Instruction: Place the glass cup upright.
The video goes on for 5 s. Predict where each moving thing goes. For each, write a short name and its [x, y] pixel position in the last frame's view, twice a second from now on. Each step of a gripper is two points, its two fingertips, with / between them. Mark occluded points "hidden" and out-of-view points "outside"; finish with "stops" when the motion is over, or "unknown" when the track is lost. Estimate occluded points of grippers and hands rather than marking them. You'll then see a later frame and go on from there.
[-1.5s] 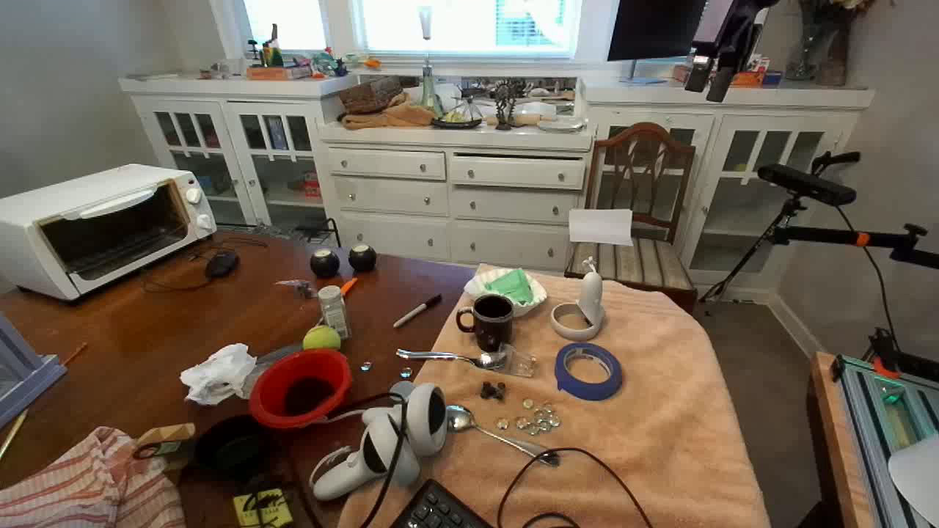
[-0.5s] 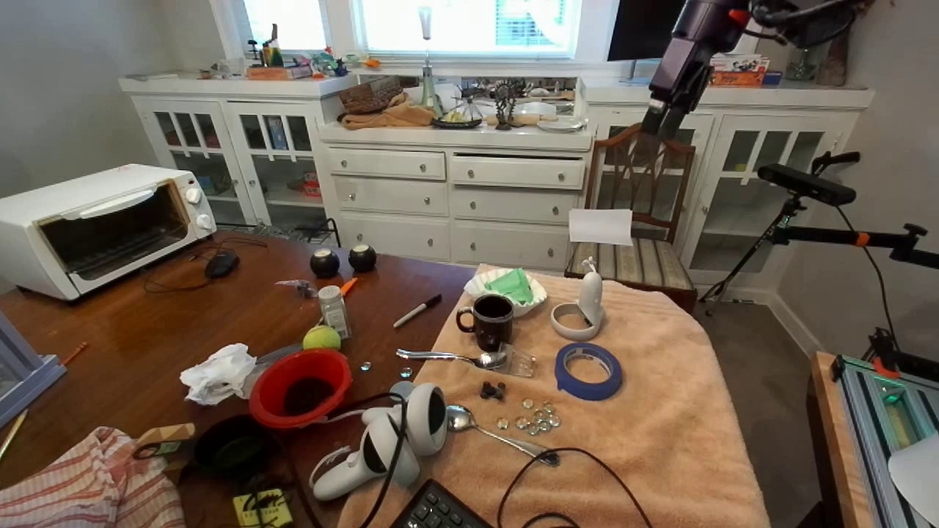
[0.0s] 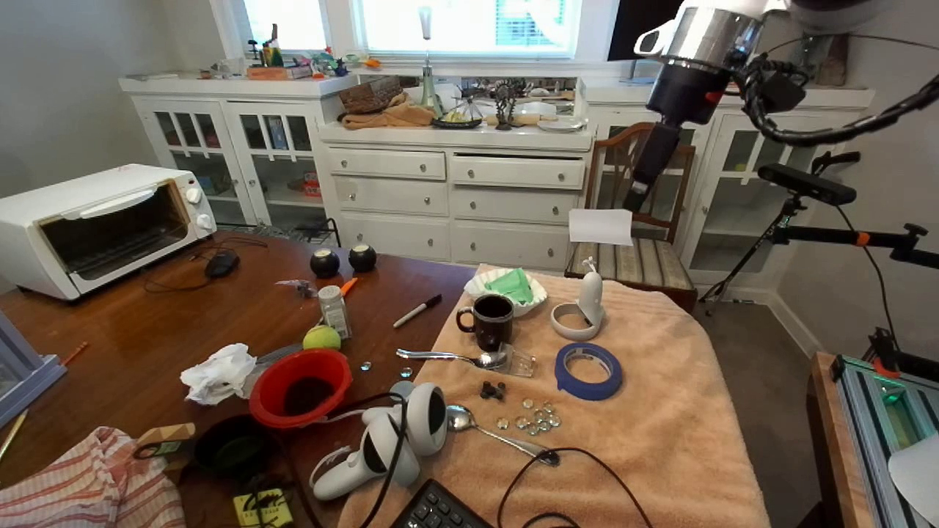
gripper: [638, 198]/[630, 210] [614, 231]/[603, 247] [609, 232]/[597, 249] [579, 264]/[567, 286] [563, 301]/[557, 331] [550, 313]/[546, 348] [542, 309]/[538, 345] [528, 307]/[518, 344] [528, 331]/[513, 368] [514, 333]/[496, 368] [515, 325]/[496, 361]

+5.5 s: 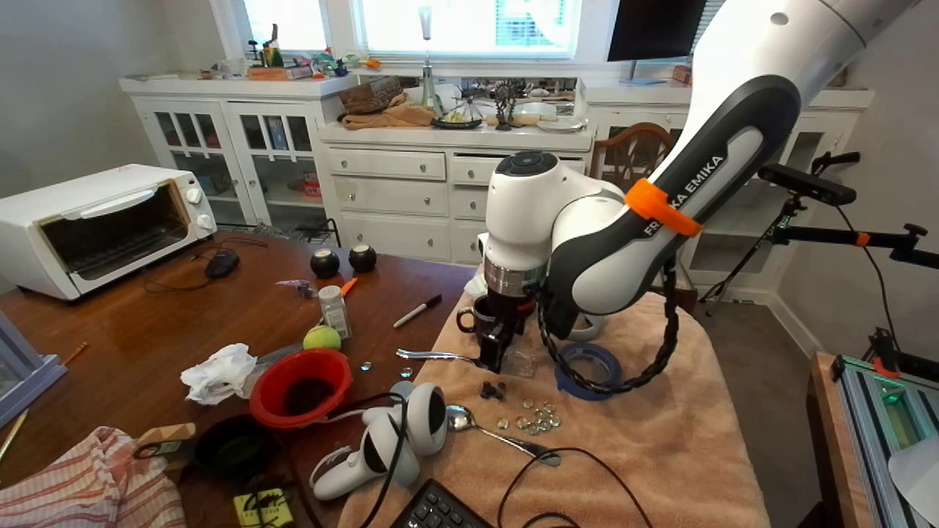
clear glass cup: [515, 361] [515, 361] [515, 361] [515, 361] [515, 361] [515, 361] [518, 361] [533, 345] [538, 324] [520, 313] [502, 301]
gripper: [516, 333]/[495, 369] [515, 339]/[493, 374] [511, 350]/[497, 373] [507, 351]/[493, 373] [508, 352]/[496, 374] [527, 353]/[516, 377] [537, 347]/[528, 373] [528, 335]/[518, 359] [526, 312]/[514, 333] [522, 298]/[510, 313] [514, 276]/[505, 286]

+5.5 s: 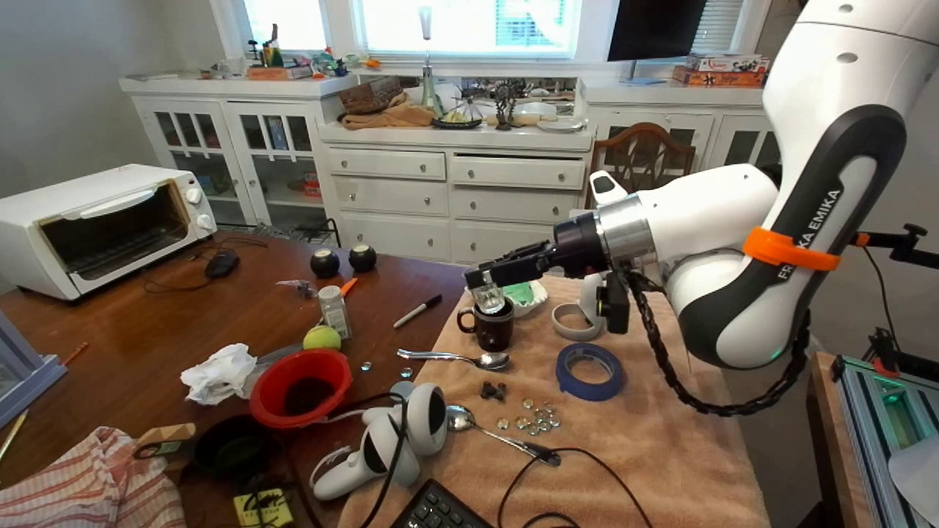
clear glass cup: [486, 290] [474, 305] [474, 327] [471, 338] [469, 349] [467, 358] stops
gripper: [478, 274]/[467, 283] [466, 289]/[455, 302] [466, 313]/[457, 329] [460, 326]/[450, 343] [458, 340]/[448, 359] [455, 344]/[445, 362] [455, 347]/[445, 366] [461, 341]/[447, 371] [460, 342]/[445, 373] [448, 330]/[432, 361] [453, 305]/[436, 334]

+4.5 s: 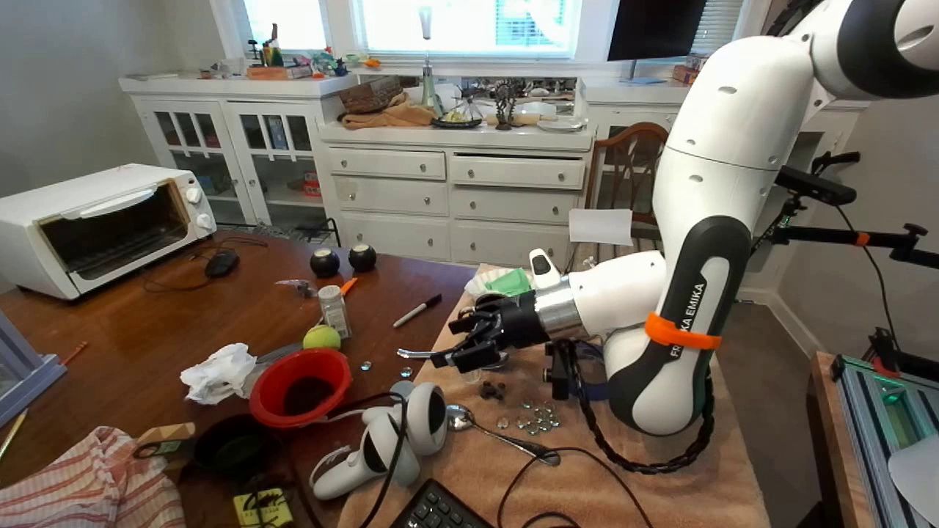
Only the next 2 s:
gripper: [448, 331]/[433, 363] [452, 308]/[434, 337] [493, 274]/[479, 305] [546, 279]/[541, 320] [555, 283]/[554, 326]

